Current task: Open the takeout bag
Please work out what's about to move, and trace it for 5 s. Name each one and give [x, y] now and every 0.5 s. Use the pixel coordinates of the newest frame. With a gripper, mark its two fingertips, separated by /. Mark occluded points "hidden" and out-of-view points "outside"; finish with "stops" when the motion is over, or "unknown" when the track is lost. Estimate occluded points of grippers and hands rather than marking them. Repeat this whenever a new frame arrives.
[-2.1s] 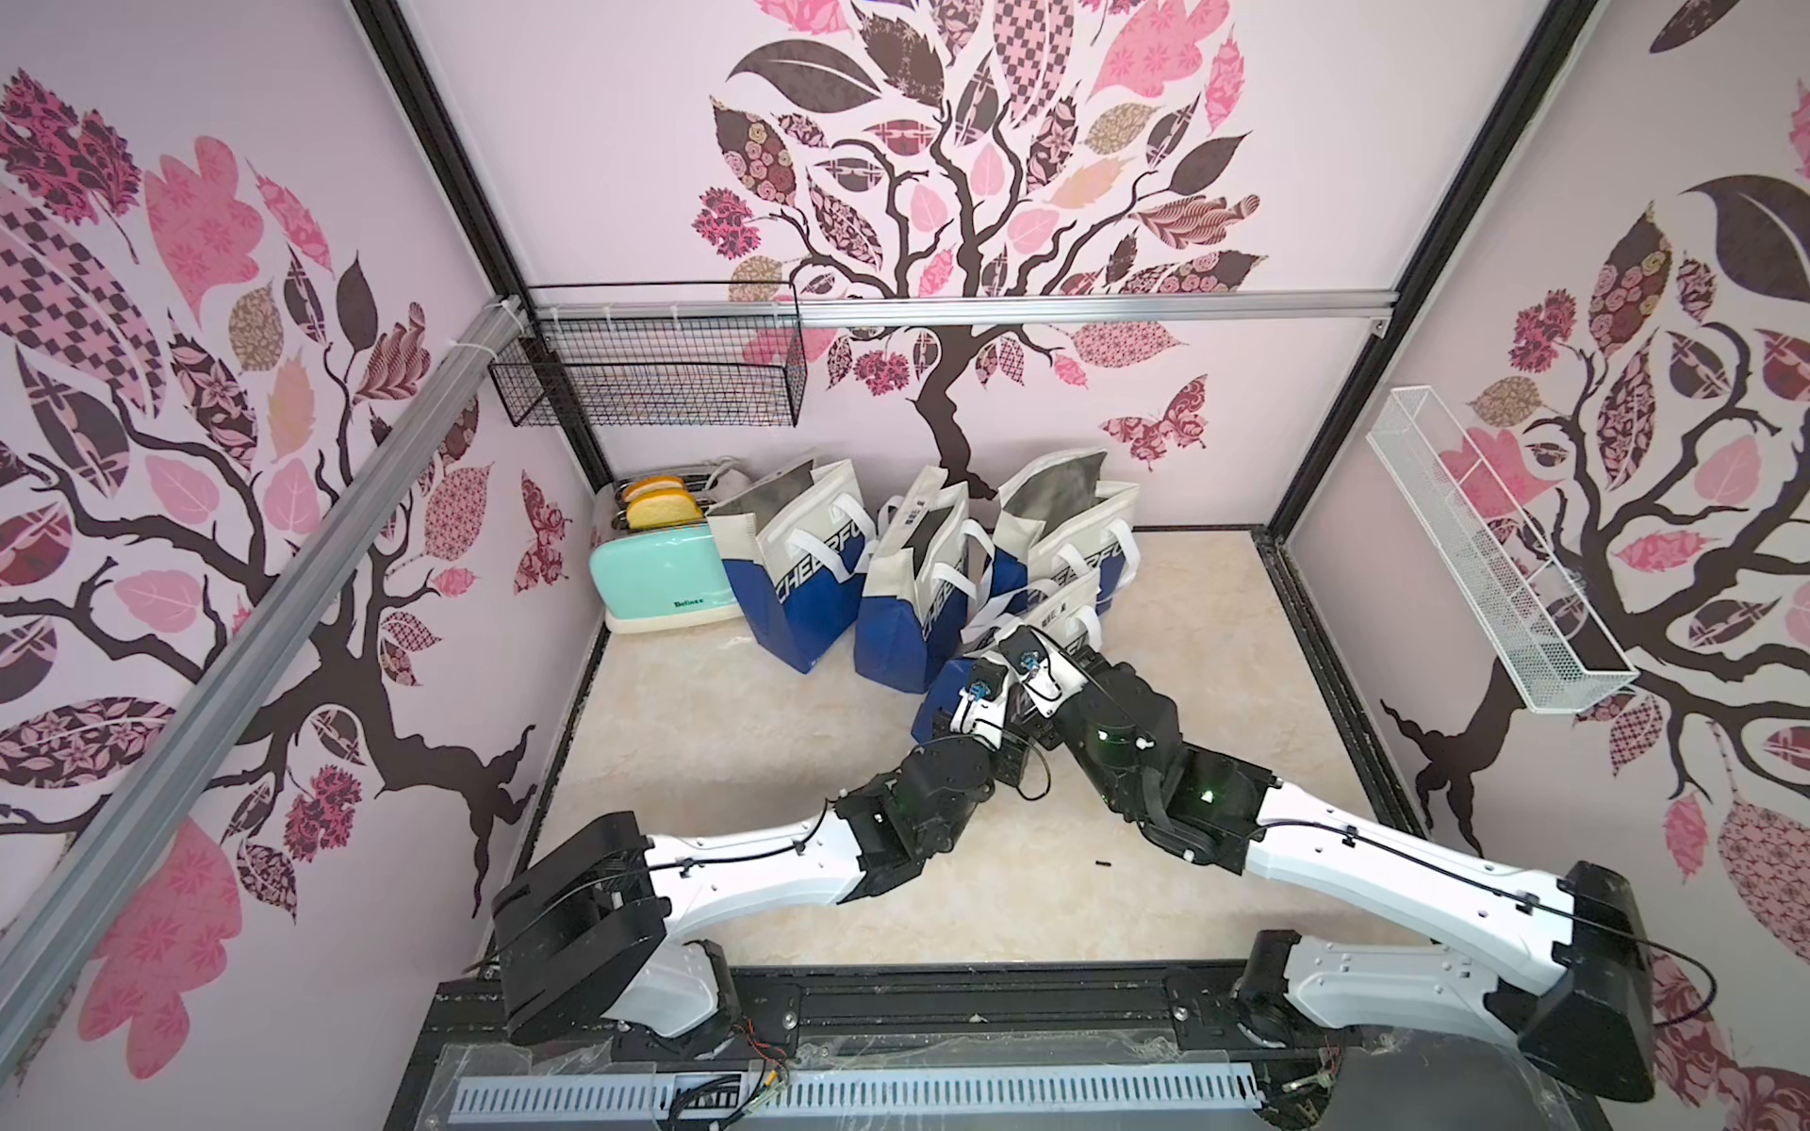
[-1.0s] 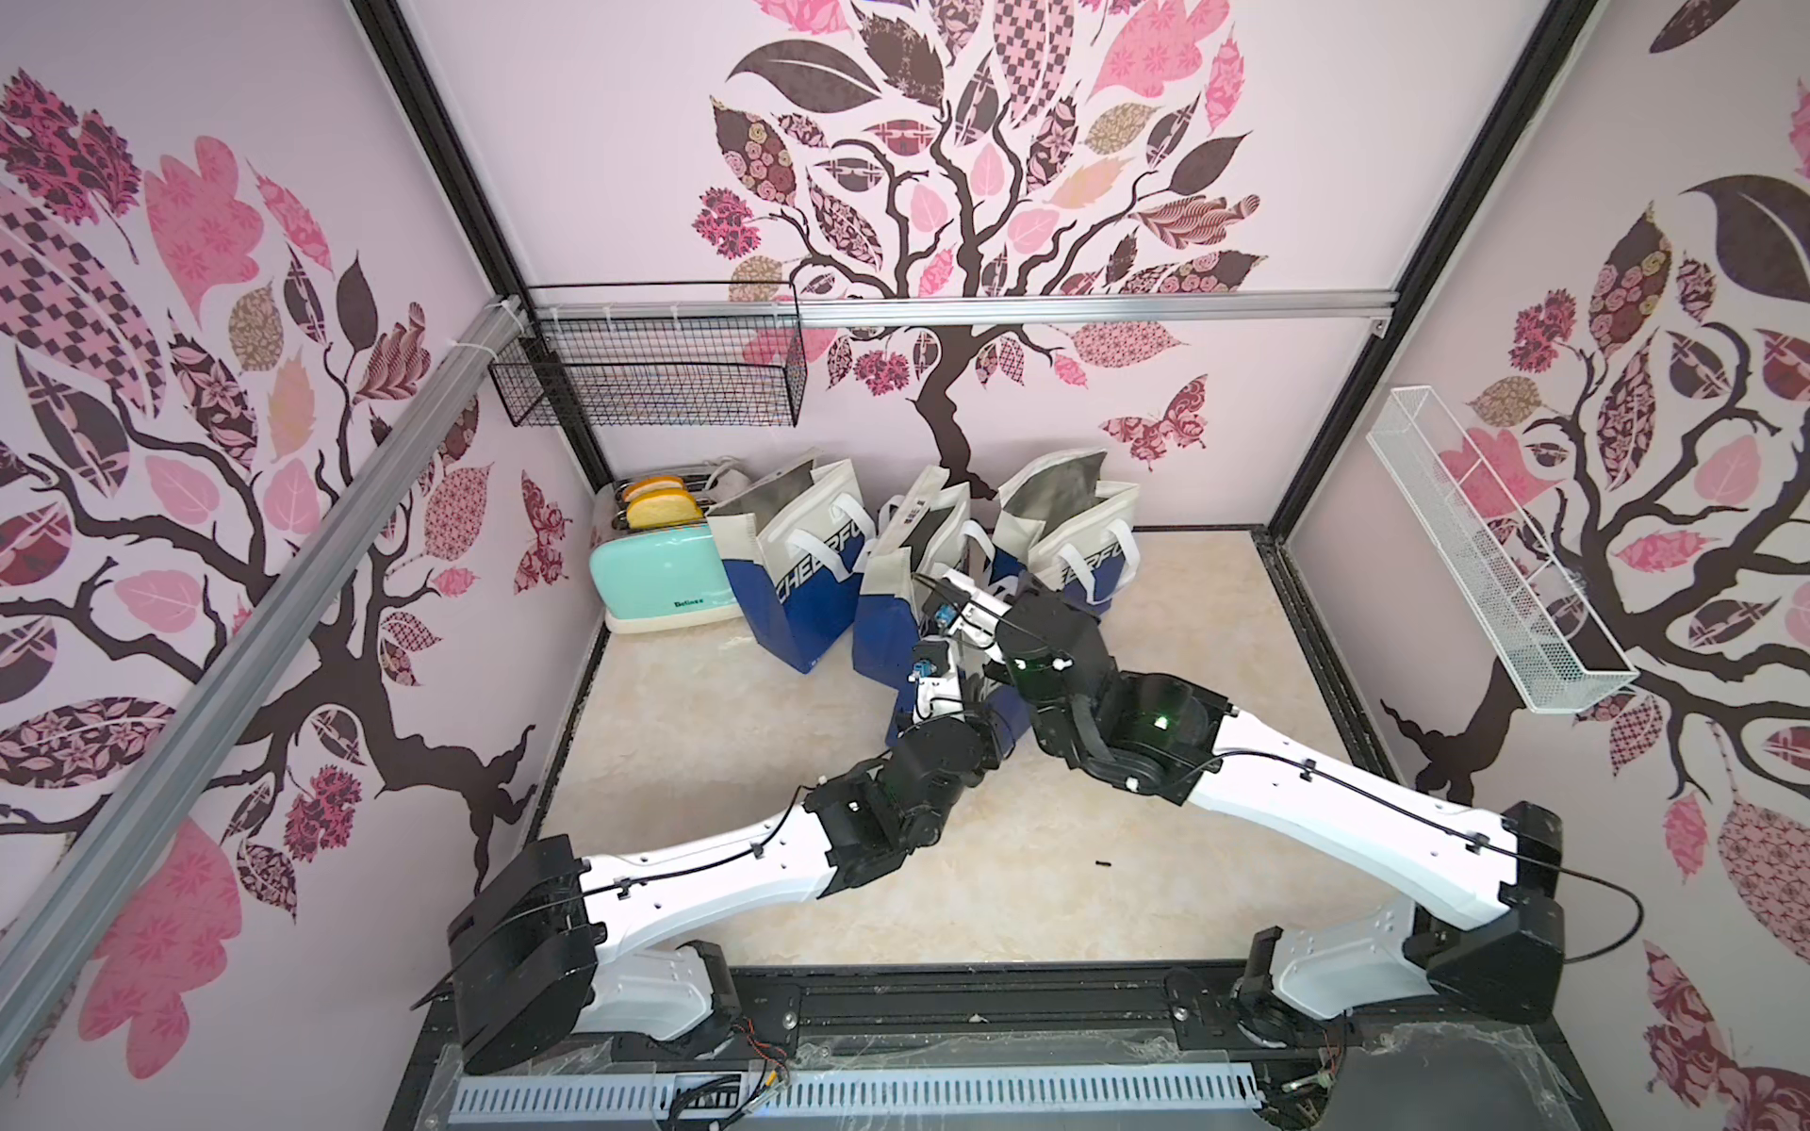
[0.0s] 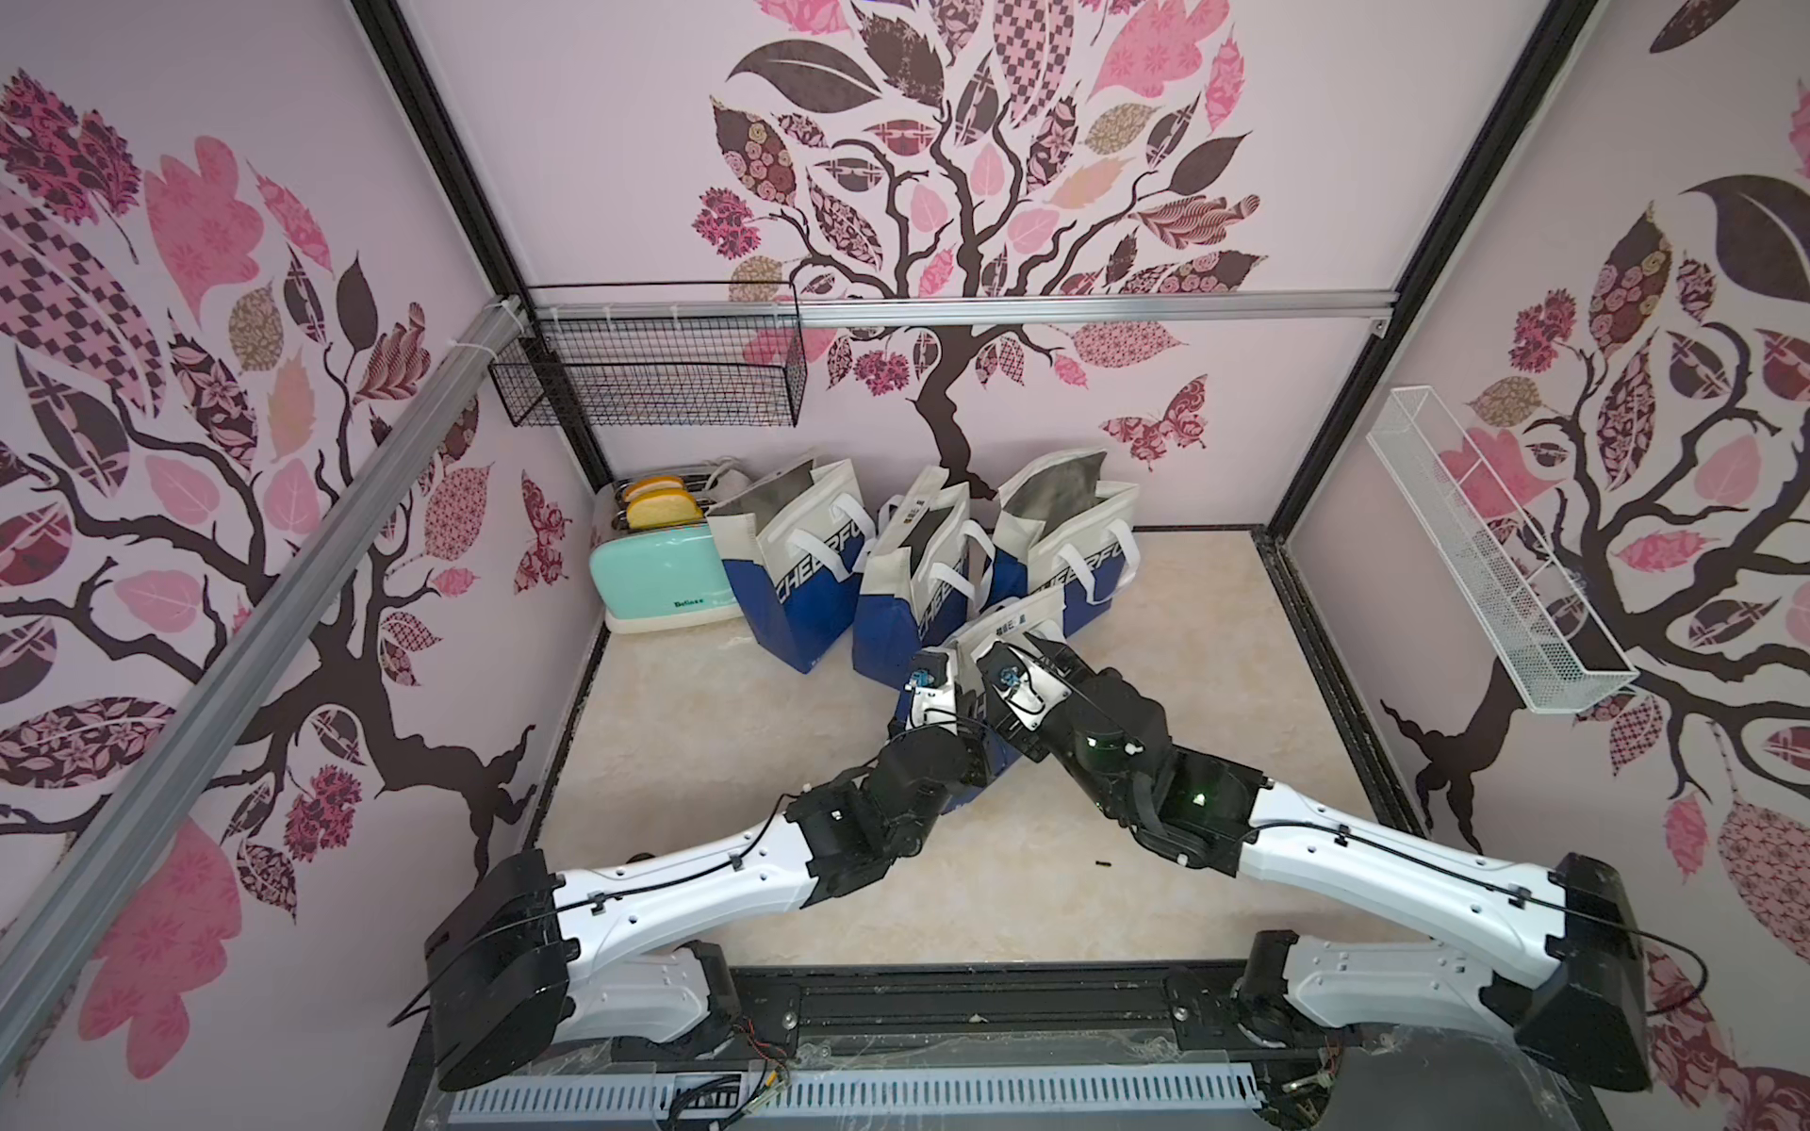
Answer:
blue and white takeout bag: [981, 693] [996, 695] [996, 700] [976, 699] [952, 691] [942, 685] [942, 687] [942, 689] [942, 691] [946, 710] [955, 718]
robot's left gripper: [973, 695]/[973, 695] [983, 696]/[983, 696] [984, 699]/[984, 699] [977, 695]/[977, 695] [959, 692]/[959, 692] [947, 686]/[947, 686] [940, 689]/[940, 689] [937, 689]/[937, 689] [931, 704]/[931, 704] [928, 711]/[928, 711] [918, 722]/[918, 722]
robot's right gripper: [989, 674]/[1025, 632] [976, 658]/[1010, 620] [976, 649]/[1001, 619] [972, 631]/[988, 612] [971, 619]/[971, 618] [988, 615]/[988, 614] [999, 584]/[999, 584] [991, 572]/[991, 572] [1002, 595]/[1002, 594] [1006, 607]/[1006, 603] [1008, 667]/[1032, 624]

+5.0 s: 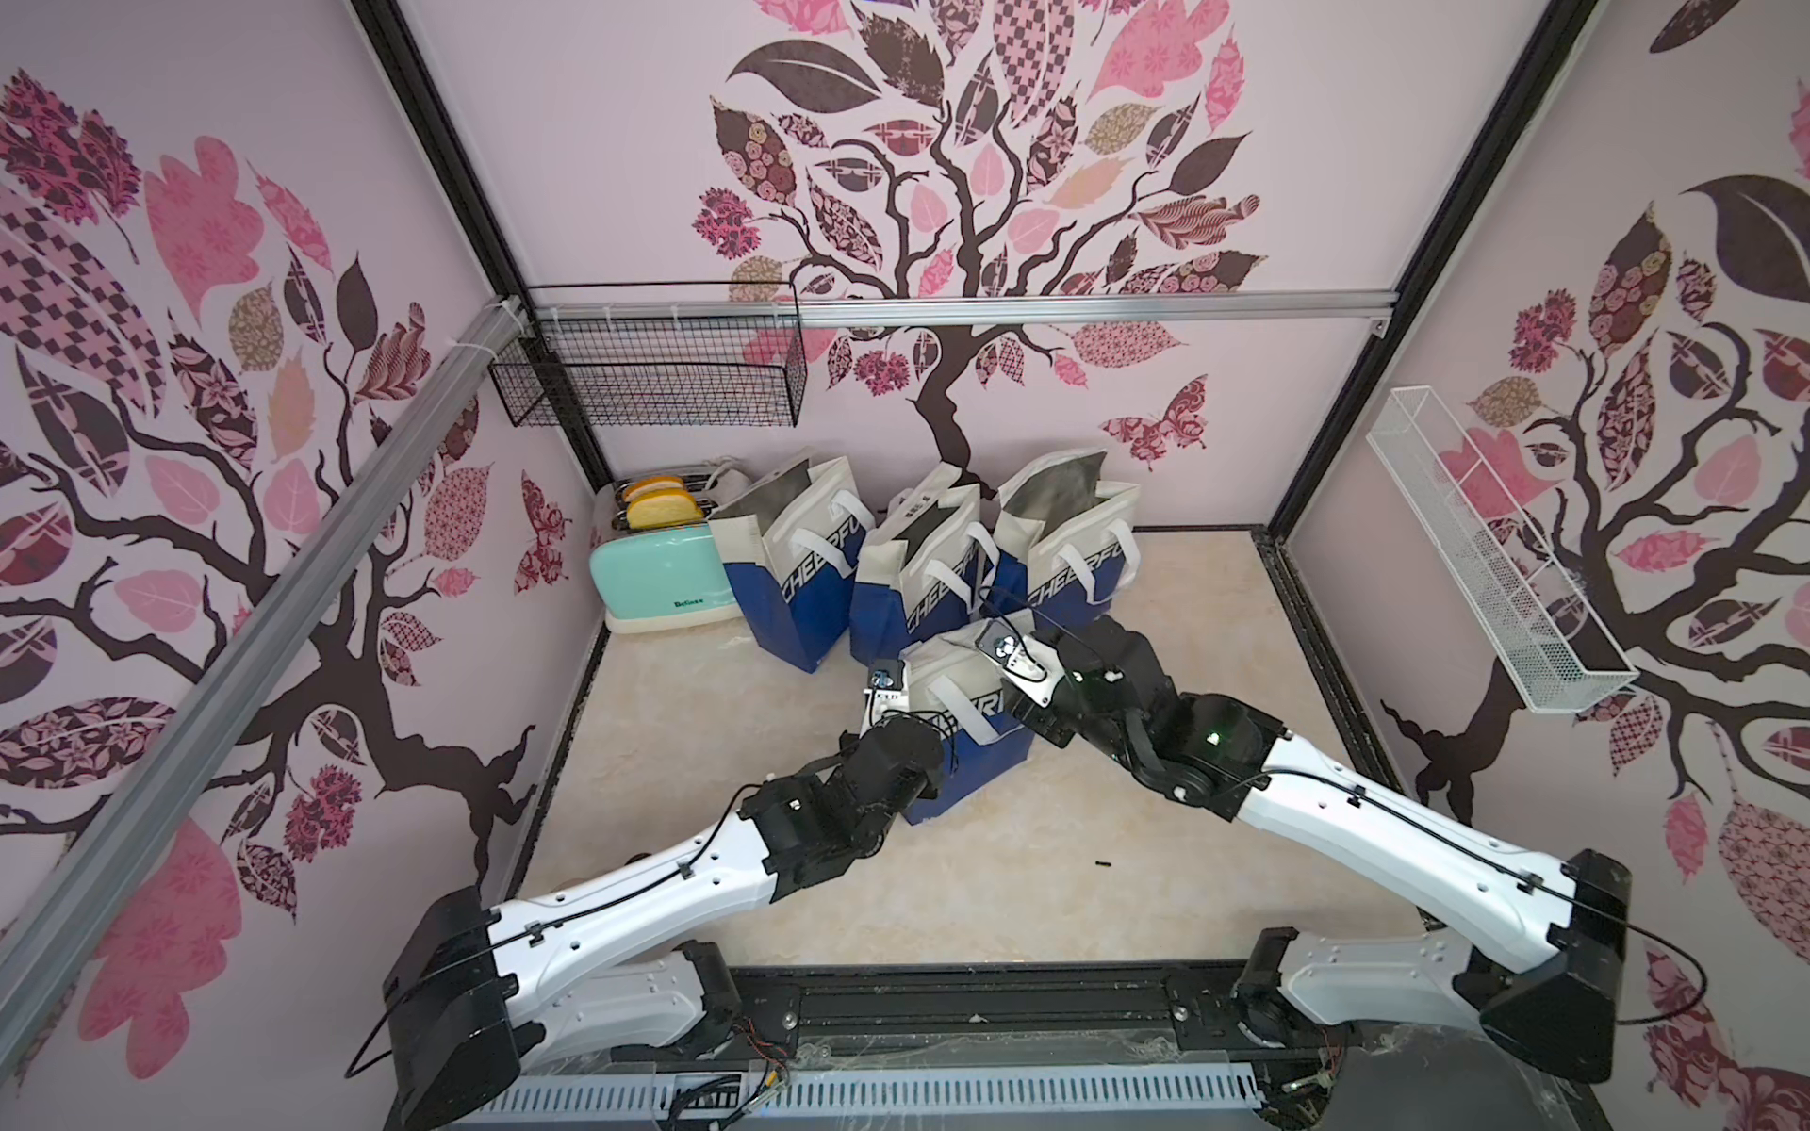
robot's right gripper: [1007, 675]/[1032, 631] [976, 679]/[1003, 631] [965, 660]/[981, 629] [964, 651]/[971, 639] [969, 629]/[969, 628] [991, 587]/[991, 586] [998, 588]/[1001, 575] [1026, 648]/[1047, 622] [1048, 650]/[1087, 614] [1009, 703]/[1037, 661] [988, 708]/[1014, 670]

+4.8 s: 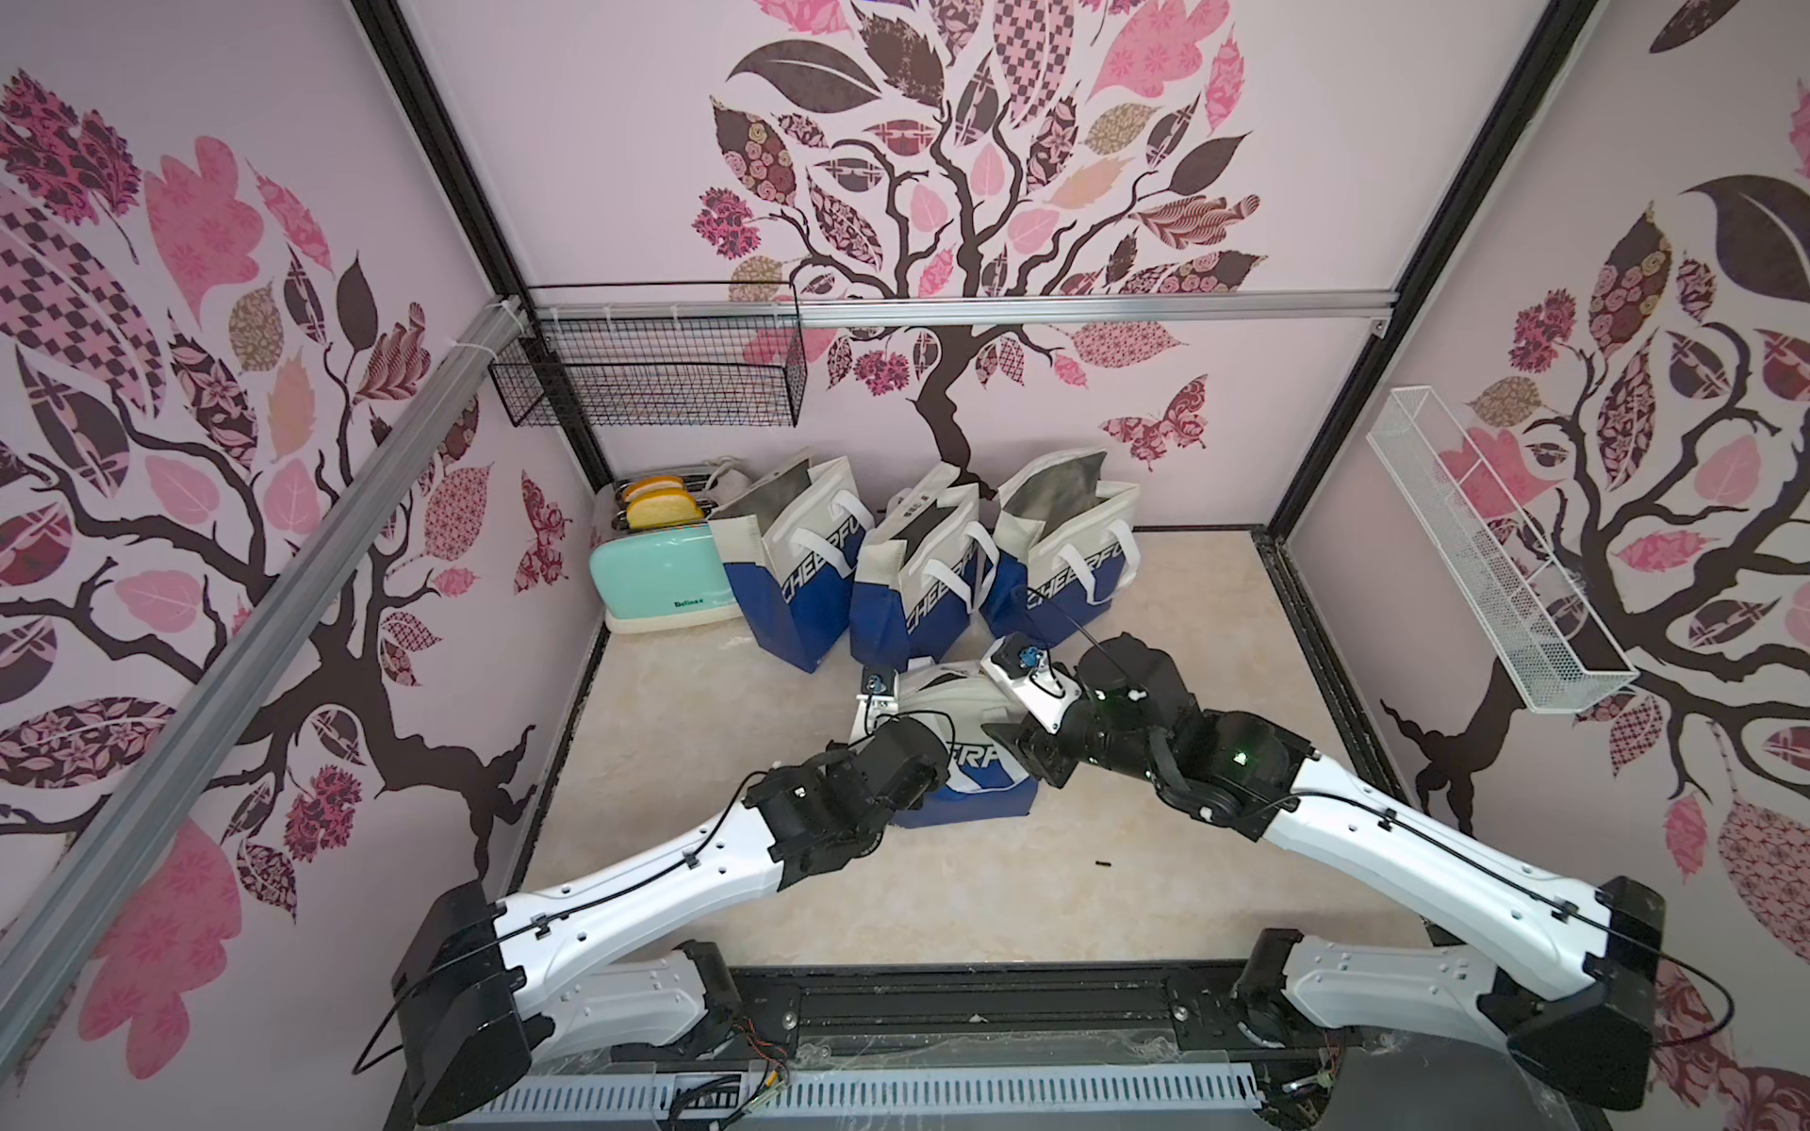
blue and white takeout bag: [953, 741] [953, 741] [953, 741] [966, 734] [968, 729] [962, 712] [976, 697] [997, 691] stops
robot's left gripper: [893, 741]/[893, 741] [893, 740]/[893, 740] [894, 739]/[894, 739] [900, 733]/[900, 733] [909, 735]/[909, 735] [890, 744]/[890, 744] [928, 715]/[929, 715] [889, 714]/[965, 717] [780, 712]/[857, 732] [733, 656]/[803, 649] [678, 678]/[745, 658]
robot's right gripper: [986, 723]/[1011, 681] [985, 689]/[1011, 653] [989, 683]/[1007, 658] [995, 643]/[995, 642] [1006, 614]/[1006, 613] [1000, 604]/[1008, 566] [1065, 622]/[1118, 575] [1170, 647]/[1246, 636] [1166, 640]/[1251, 642] [1229, 612]/[1306, 633] [1208, 644]/[1278, 660]

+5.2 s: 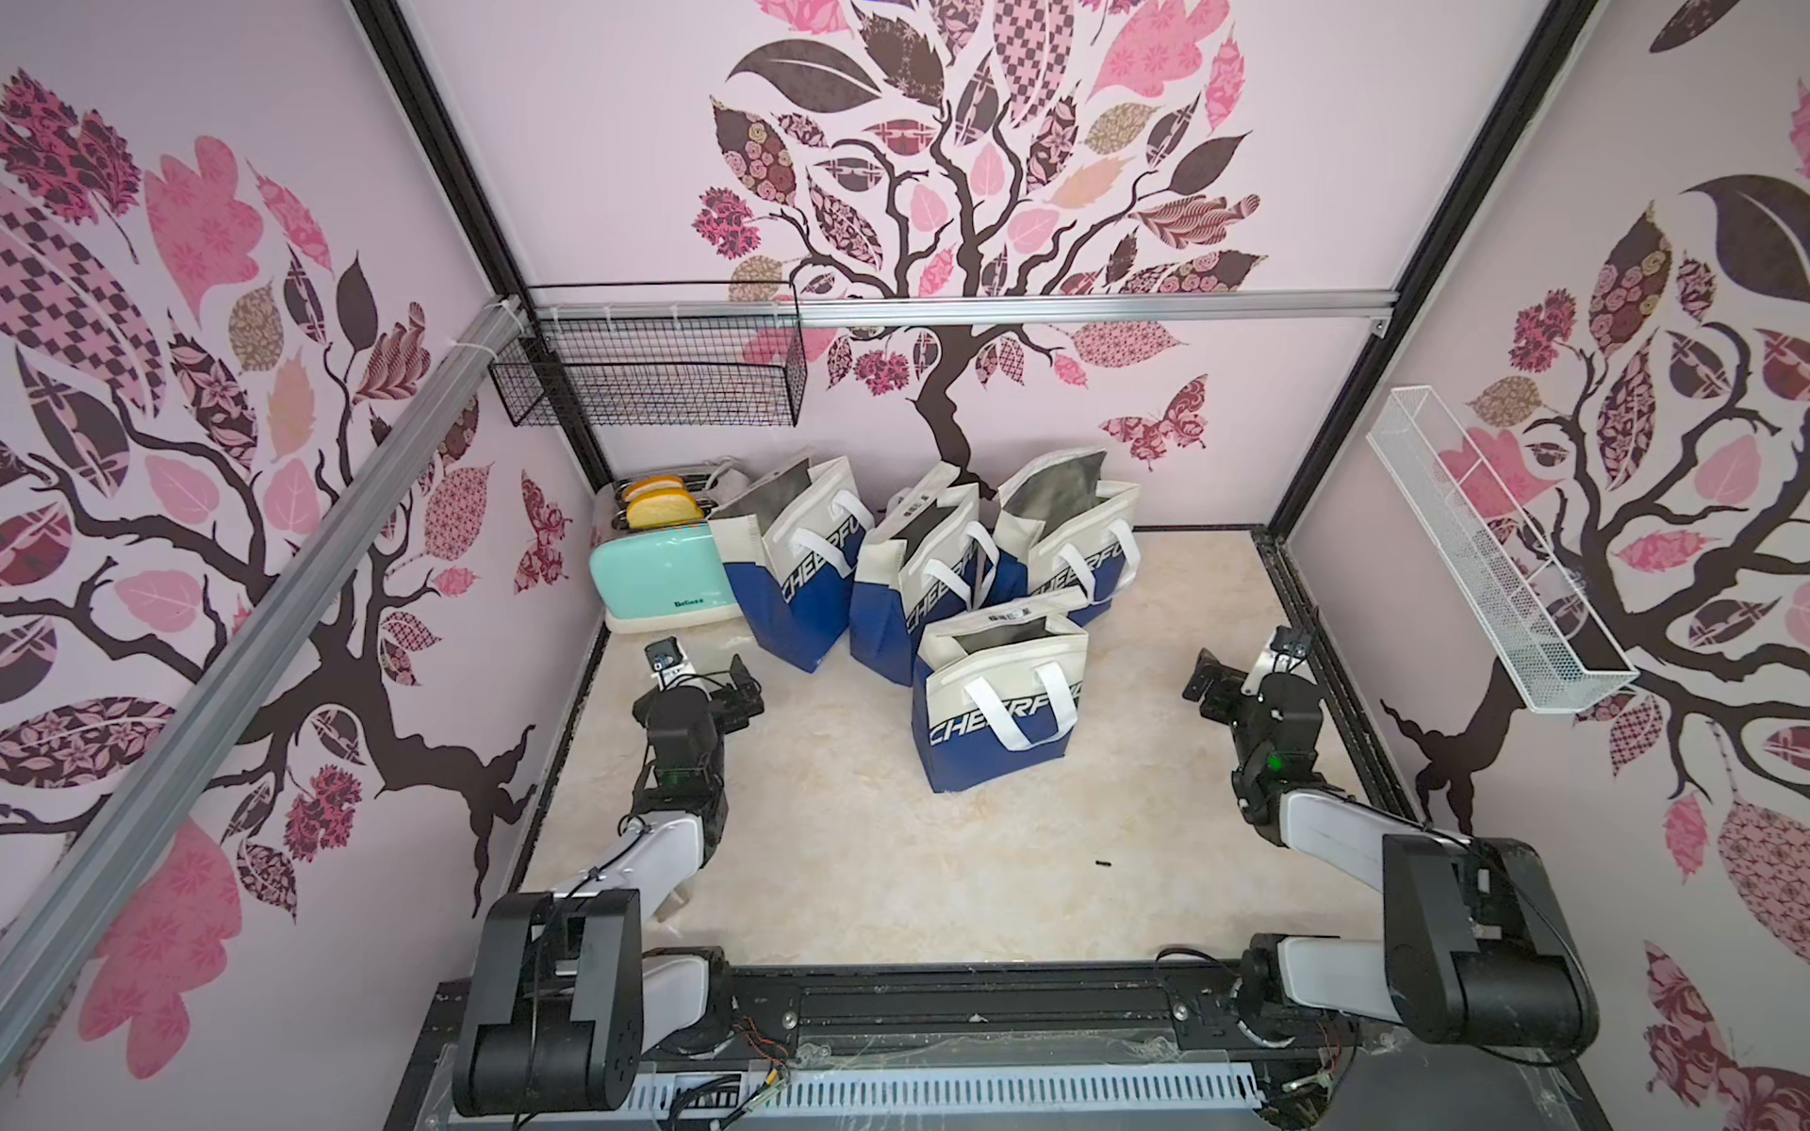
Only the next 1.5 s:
robot's right gripper: [1205, 651]/[1275, 666] [1161, 671]/[1229, 673] stops

